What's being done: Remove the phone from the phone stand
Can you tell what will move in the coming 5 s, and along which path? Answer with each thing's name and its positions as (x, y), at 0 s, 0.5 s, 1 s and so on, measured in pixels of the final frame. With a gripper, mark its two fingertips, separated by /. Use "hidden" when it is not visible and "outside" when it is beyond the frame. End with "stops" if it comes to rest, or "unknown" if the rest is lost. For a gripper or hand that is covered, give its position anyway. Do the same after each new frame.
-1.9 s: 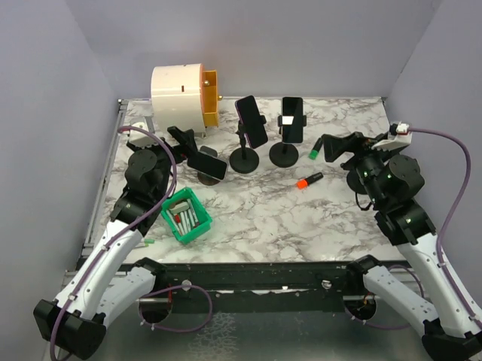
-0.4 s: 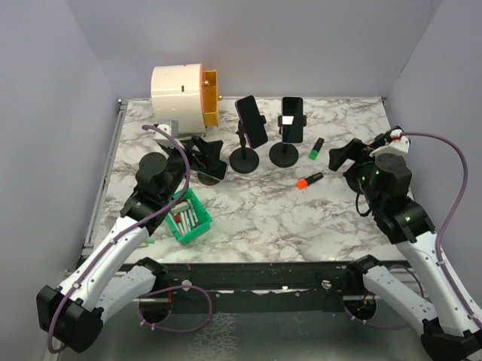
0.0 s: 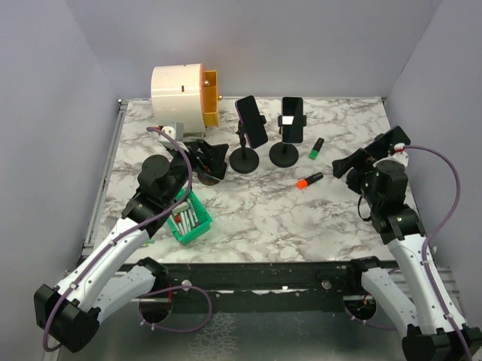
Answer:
robot's left gripper: (202, 141)/(227, 144) (205, 142)/(230, 146) (210, 146)/(233, 149) (212, 147)/(236, 150) (209, 146)/(233, 149) (203, 145)/(228, 148) stops
robot's right gripper: (335, 162)/(356, 175) (337, 176)/(353, 192) (349, 170)/(361, 185) (351, 158)/(362, 175) (343, 133)/(360, 141) (296, 111)/(322, 113) (285, 97)/(312, 97) (278, 99)/(304, 98) (277, 103)/(303, 102) (277, 105)/(303, 104) (277, 107)/(302, 106)

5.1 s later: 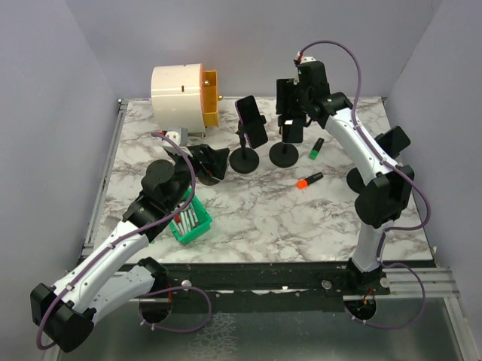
black phone with silver edge: (292, 120) (295, 123) (298, 134) (303, 157) (296, 186) (287, 195) (283, 194) stops
black round-base phone stand: (286, 144) (287, 145) (289, 154) (291, 176) (283, 203) (277, 211) stops
robot's left gripper: (202, 145)/(228, 148) (202, 145)/(228, 148) (202, 145)/(228, 148) (202, 145)/(228, 148) (202, 146)/(228, 150) (201, 147)/(227, 150) (201, 147)/(227, 150) (202, 148)/(228, 151) (233, 165)/(247, 176) (258, 173)/(267, 180) (265, 174)/(272, 179)
robot's right gripper: (277, 107)/(301, 106) (279, 110)/(300, 109) (286, 116)/(307, 114) (289, 132)/(312, 127) (277, 176)/(298, 168) (269, 183)/(291, 176) (263, 178)/(290, 170) (273, 168)/(301, 159) (288, 191)/(308, 177) (291, 207)/(306, 198) (290, 214)/(300, 208)

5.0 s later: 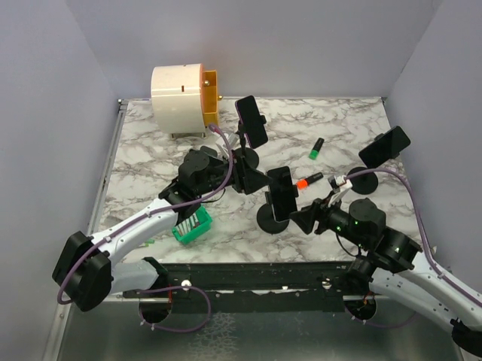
robot's left gripper: (265, 174)/(272, 179) (270, 175)/(273, 177) (273, 177)/(274, 177) (272, 179)/(272, 179) (270, 180)/(270, 180) (266, 180)/(271, 185) (241, 156)/(259, 170) (216, 160)/(240, 166) (213, 161)/(237, 168) stops
robot's right gripper: (290, 214)/(300, 208) (290, 213)/(298, 210) (290, 212)/(297, 209) (290, 212)/(297, 210) (288, 212)/(298, 208) (290, 206)/(310, 196) (307, 175)/(335, 170) (290, 170)/(318, 162) (273, 185)/(301, 175) (267, 189)/(297, 178) (265, 188)/(295, 179)

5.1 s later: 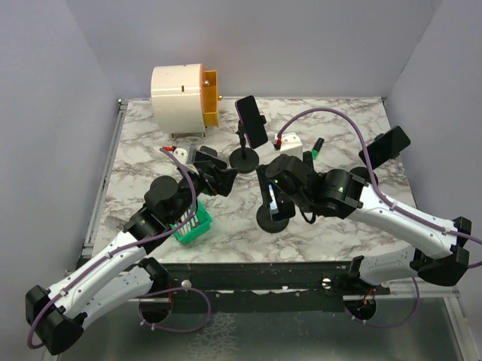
robot's left gripper: (213, 161)/(237, 168) (212, 161)/(237, 168) (212, 161)/(237, 168) (231, 174)/(248, 188) (245, 182)/(258, 198) (255, 188)/(265, 198) (264, 195)/(271, 203) (270, 195)/(273, 199) stops

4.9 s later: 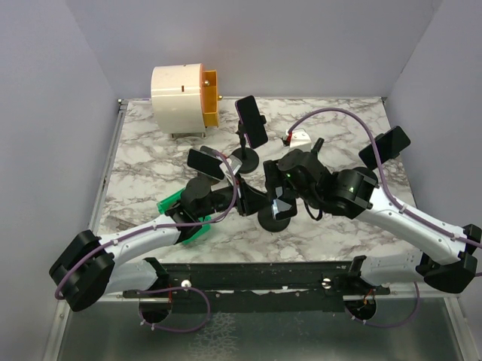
robot's right gripper: (267, 184)/(296, 176) (266, 182)/(294, 175) (265, 184)/(291, 177) (266, 184)/(289, 177) (267, 184)/(290, 177) (266, 184)/(289, 177) (266, 184)/(289, 177) (265, 184)/(288, 180) (267, 185)/(290, 182) (271, 187)/(293, 185) (272, 187)/(294, 186)

